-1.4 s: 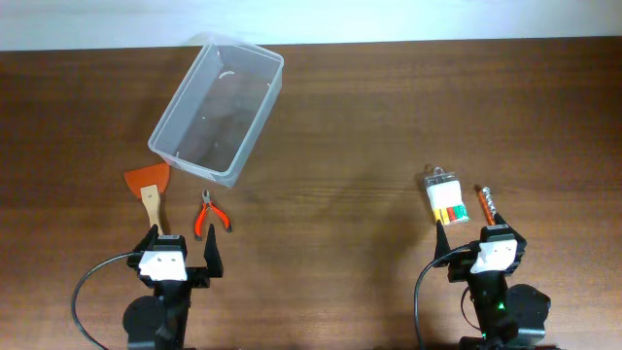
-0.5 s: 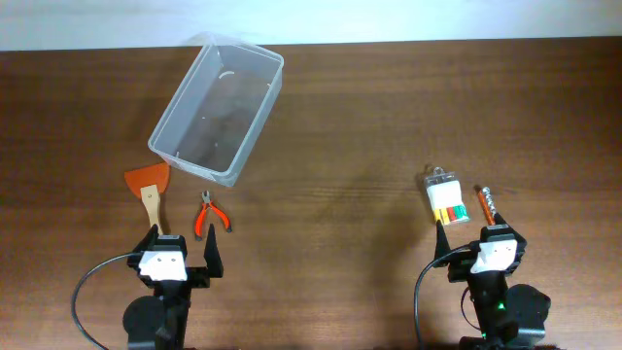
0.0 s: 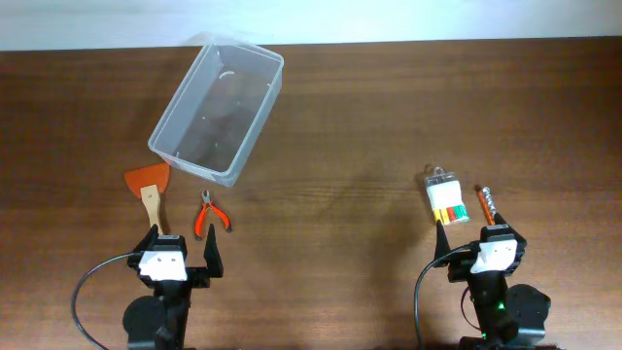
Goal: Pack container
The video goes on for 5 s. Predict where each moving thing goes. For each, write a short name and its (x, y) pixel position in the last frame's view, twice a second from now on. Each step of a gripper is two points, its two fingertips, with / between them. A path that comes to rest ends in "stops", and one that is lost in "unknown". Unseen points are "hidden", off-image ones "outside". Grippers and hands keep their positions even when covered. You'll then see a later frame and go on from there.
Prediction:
robot's left gripper: (158, 226)/(210, 226) (157, 226)/(209, 226) (163, 223)/(214, 226) (155, 207)/(210, 211) (134, 62)/(195, 64) (159, 69)/(211, 66) (167, 130)/(207, 101) (190, 168)/(223, 135) (189, 176)/(223, 143) (191, 175)/(223, 142) (199, 179)/(223, 154)
robot's right gripper: (441, 222)/(493, 215) (441, 222)/(493, 215) (441, 223)/(493, 216) (470, 190)/(523, 191) (465, 85)/(512, 92) (442, 78)/(489, 79) (454, 110)/(504, 109) (457, 119)/(507, 118) (436, 130)/(481, 129) stops

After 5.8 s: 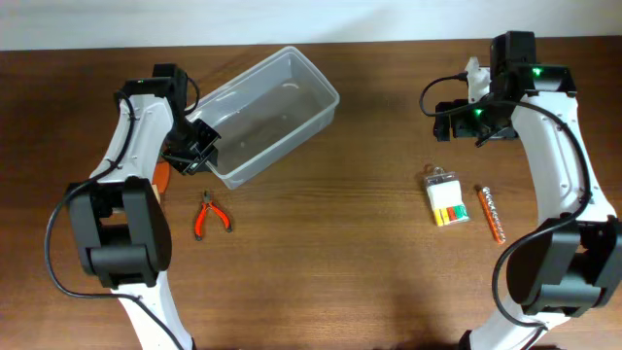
clear plastic container: (262, 118) (259, 99) (289, 109) (320, 119) (325, 123) (323, 132) (321, 149) (321, 160) stops
robot's left gripper: (212, 169)/(215, 166) (209, 137)/(210, 135) (219, 116)/(220, 116) (247, 139)/(249, 139) (243, 136)/(244, 136) (247, 147)/(248, 147) (249, 166)/(250, 166) (248, 174)/(252, 174) (242, 175)/(260, 173) (212, 127)/(236, 122) (155, 104)/(204, 93)
robot's right gripper: (436, 132)/(481, 131) (436, 132)/(481, 131) (436, 132)/(481, 131) (439, 132)/(485, 131) (441, 133)/(487, 131) (441, 133)/(487, 131) (441, 133)/(487, 131) (441, 133)/(487, 131) (441, 133)/(487, 131) (441, 131)/(487, 129) (450, 149)/(498, 145)

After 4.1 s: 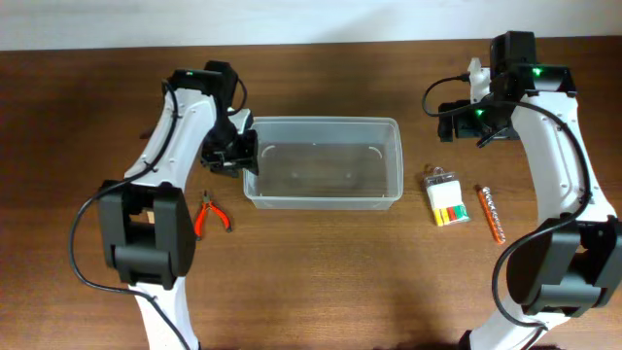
orange bit holder strip: (492, 215) (492, 215) (492, 215) (492, 215) (492, 215) (492, 215) (492, 215) (492, 215) (493, 215) (502, 201) (491, 149)
robot's left gripper: (240, 175)/(258, 173) (194, 114)/(226, 107) (155, 103)/(203, 92) (154, 103)/(203, 92) (155, 104)/(203, 93) (155, 104)/(203, 93) (155, 103)/(203, 93) (154, 103)/(203, 92) (146, 102)/(196, 93) stops
robot's right gripper: (441, 133)/(487, 131) (441, 134)/(487, 131) (455, 152)/(505, 149) (449, 171)/(498, 172) (476, 174)/(524, 181) (494, 192)/(541, 199) (487, 201)/(526, 206) (480, 207)/(511, 211) (489, 208)/(498, 209) (493, 211)/(495, 211) (500, 136)/(503, 136)

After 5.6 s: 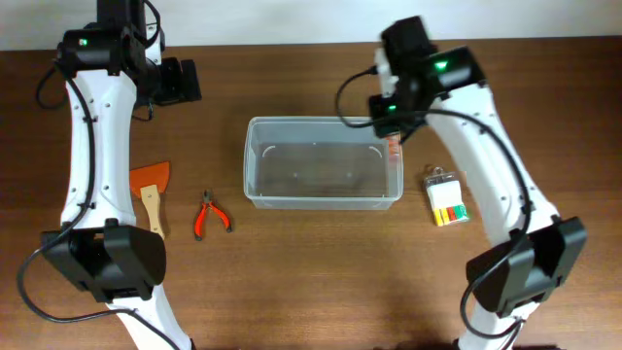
orange bit holder strip: (392, 130) (363, 144) (361, 157) (359, 167) (360, 172) stops
robot's right gripper: (387, 123)/(389, 123) (361, 133)/(363, 133) (358, 149)/(360, 149) (358, 160)/(360, 160) (349, 165)/(368, 161) (354, 143)/(379, 138) (442, 96)/(479, 100) (443, 138)/(478, 143) (443, 161)/(476, 171) (429, 173)/(461, 184) (428, 175)/(462, 185)

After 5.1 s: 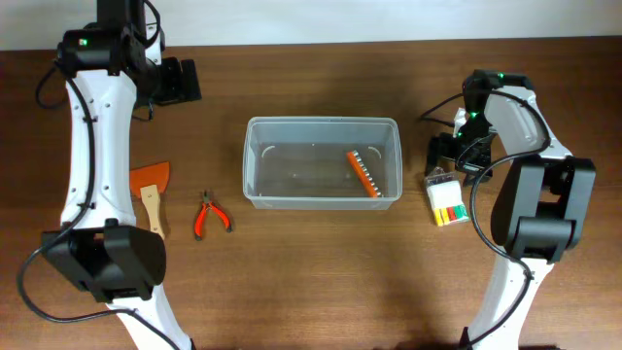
clear pack of multicolored small tools: (446, 197) (446, 197) (448, 197) (465, 207) stops
robot's right gripper: (428, 175)/(462, 185) (425, 186)/(460, 194) (432, 187)/(466, 198) (462, 190)/(496, 207) (454, 178)/(491, 191) (471, 142)/(512, 162) (499, 136)/(529, 173) (509, 131)/(539, 173) (486, 168)/(508, 209) (471, 165)/(486, 206) (470, 169)/(482, 210)

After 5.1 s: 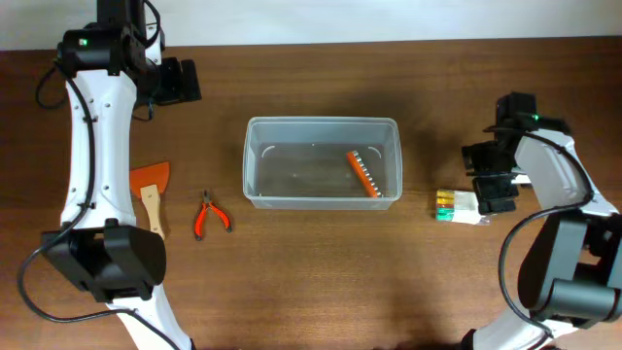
clear pack of multicolored small tools: (465, 207) (465, 207) (464, 206) (462, 205) (462, 205) (462, 206) (463, 208) (468, 191) (460, 159) (418, 151) (384, 145)
robot's right gripper: (469, 171)/(481, 212) (461, 188)/(471, 229) (461, 192)/(468, 222) (460, 195)/(464, 216) (458, 189)/(465, 221) (458, 194)/(467, 230) (461, 203)/(465, 221) (462, 191)/(467, 209) (477, 133)/(485, 153) (428, 107)/(442, 125) (366, 143)/(388, 153)

